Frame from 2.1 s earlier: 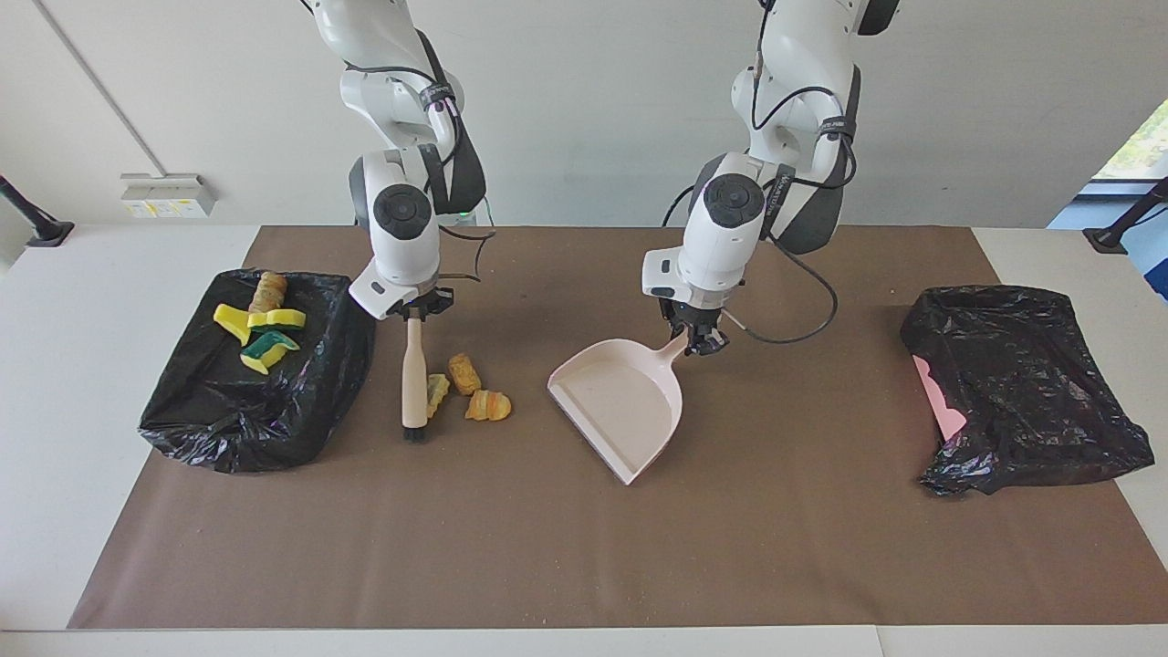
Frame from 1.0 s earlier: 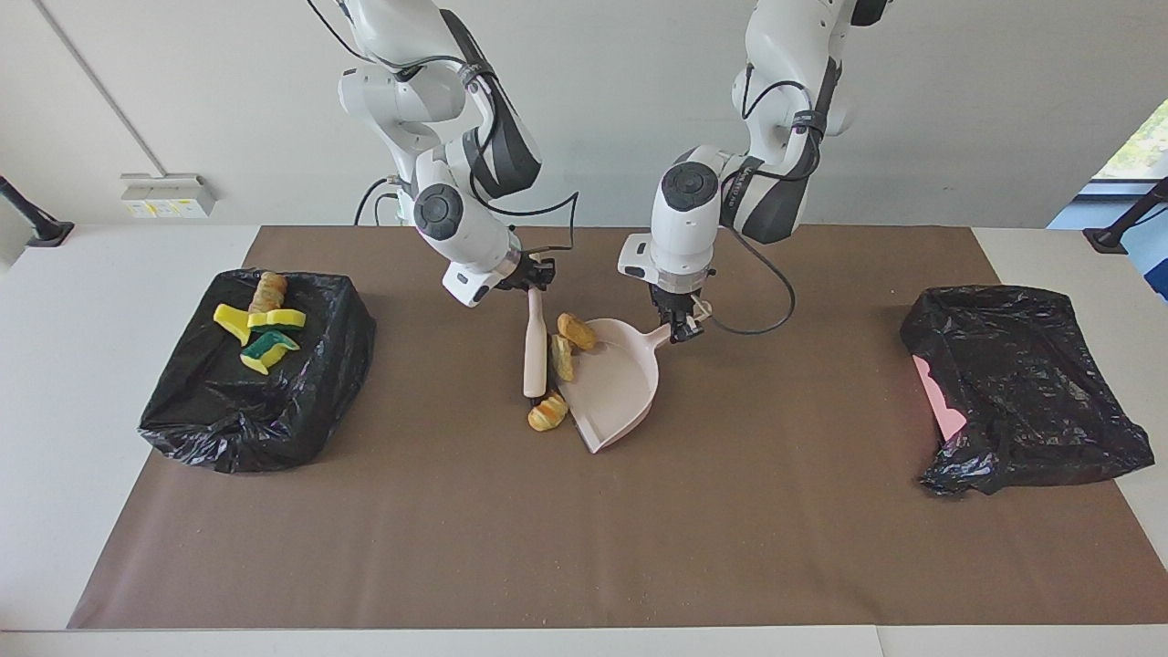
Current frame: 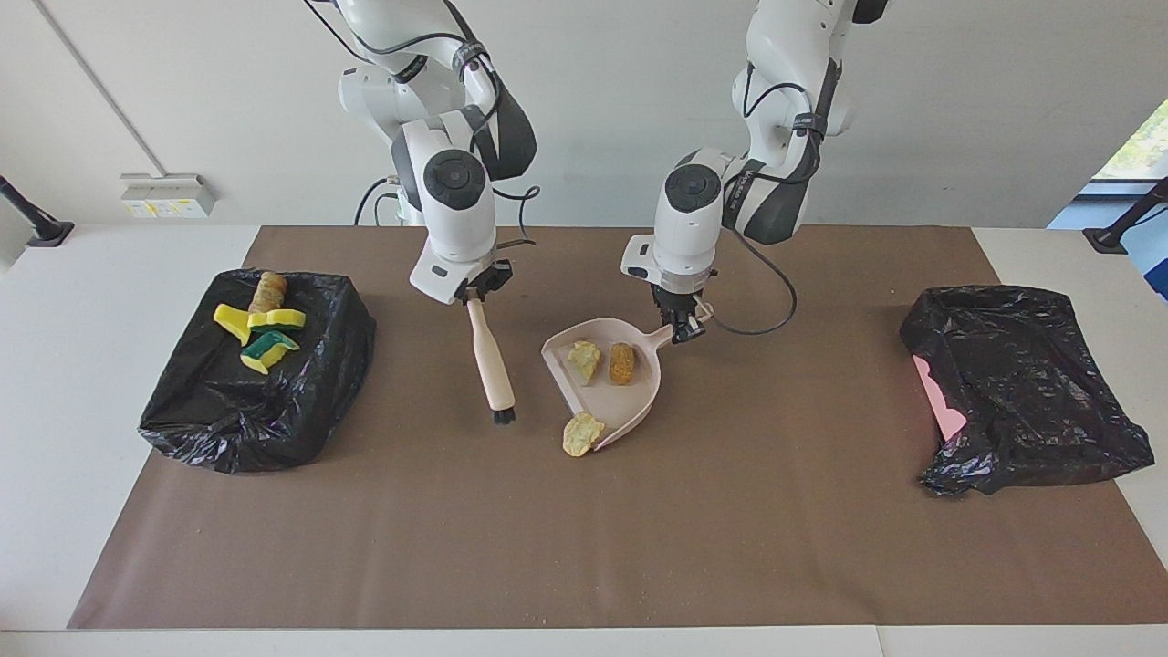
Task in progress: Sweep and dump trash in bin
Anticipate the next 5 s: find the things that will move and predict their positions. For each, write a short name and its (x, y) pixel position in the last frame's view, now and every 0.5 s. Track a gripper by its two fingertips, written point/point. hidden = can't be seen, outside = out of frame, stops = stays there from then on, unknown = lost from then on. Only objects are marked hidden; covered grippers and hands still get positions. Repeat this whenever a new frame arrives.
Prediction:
beige hand brush: (487, 356) (521, 391) (565, 361) (552, 323) (558, 272) (570, 267) stops
pink dustpan: (608, 376) (608, 376) (609, 376) (624, 374) (701, 364) (853, 350) (996, 329) (1076, 318) (1094, 306) (1099, 288) (1036, 302)
pale yellow bread piece: (584, 360) (584, 360) (590, 358) (609, 356) (681, 346) (822, 330) (956, 312) (1012, 308) (997, 314) stops
golden brown nugget: (622, 363) (622, 363) (623, 363) (638, 362) (714, 354) (857, 338) (992, 317) (1046, 310) (1020, 325) (1011, 330) (1011, 330)
small striped croissant: (582, 433) (579, 429) (623, 413) (636, 413) (714, 406) (878, 389) (1035, 361) (1090, 356) (1027, 364) (1006, 363) (1006, 363)
robot's left gripper: (668, 329)/(677, 342) (668, 329)/(677, 342) (668, 329)/(677, 342) (676, 332)/(684, 345) (769, 318)/(779, 332) (926, 305)/(940, 319) (1064, 268)/(1084, 279) (1159, 251)/outside outside outside (1120, 227)/(1142, 239)
robot's right gripper: (463, 304)/(477, 301) (487, 340)/(499, 335) (541, 313)/(553, 307) (518, 268)/(532, 264) (556, 216)/(569, 215) (563, 226)/(575, 226) (564, 232)/(575, 232) (563, 234)/(576, 234) (551, 234)/(594, 232) (540, 234)/(586, 233) (537, 230)/(585, 228)

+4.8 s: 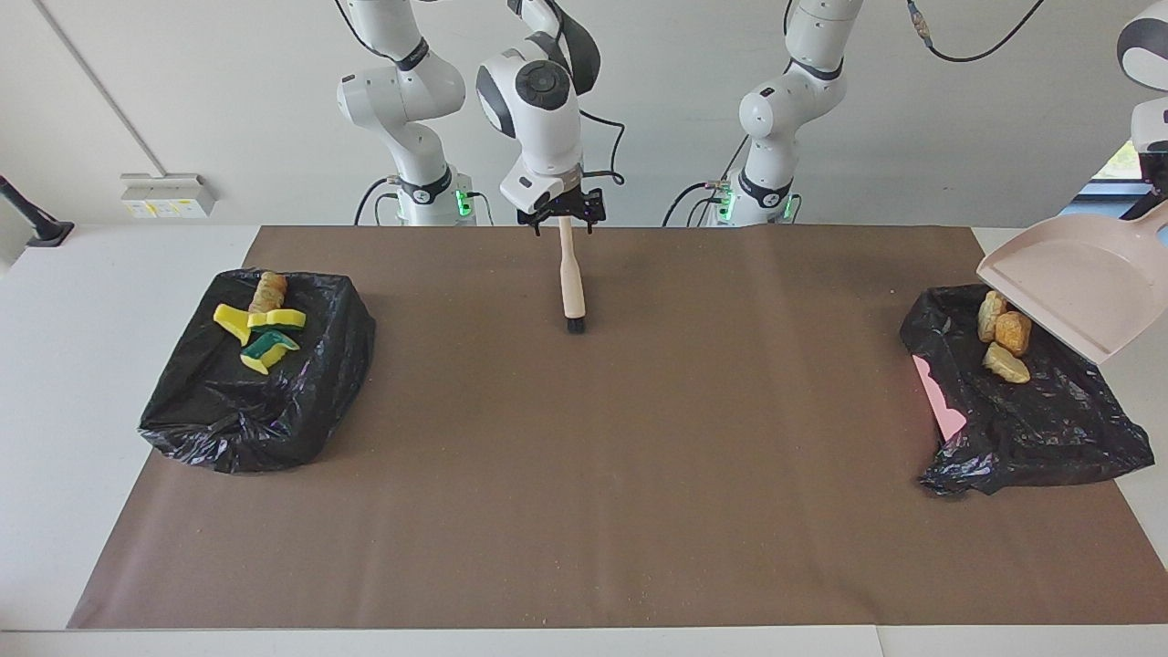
pink dustpan: (1084, 277) (935, 356) (809, 389) (692, 421) (634, 438) (608, 447) (591, 454) stops
robot's left gripper: (1163, 204)/outside (977, 278)/(998, 287) (818, 309)/(837, 314) (685, 340)/(704, 342) (619, 357)/(638, 359) (595, 373)/(613, 374) (573, 385)/(591, 385) (566, 384)/(603, 384) (656, 356)/(712, 353) (825, 282)/(890, 289) (892, 205)/(961, 215)
robot's right gripper: (540, 232)/(587, 230) (517, 228)/(566, 227) (414, 228)/(471, 227) (298, 226)/(362, 225) (253, 215)/(320, 216) stops

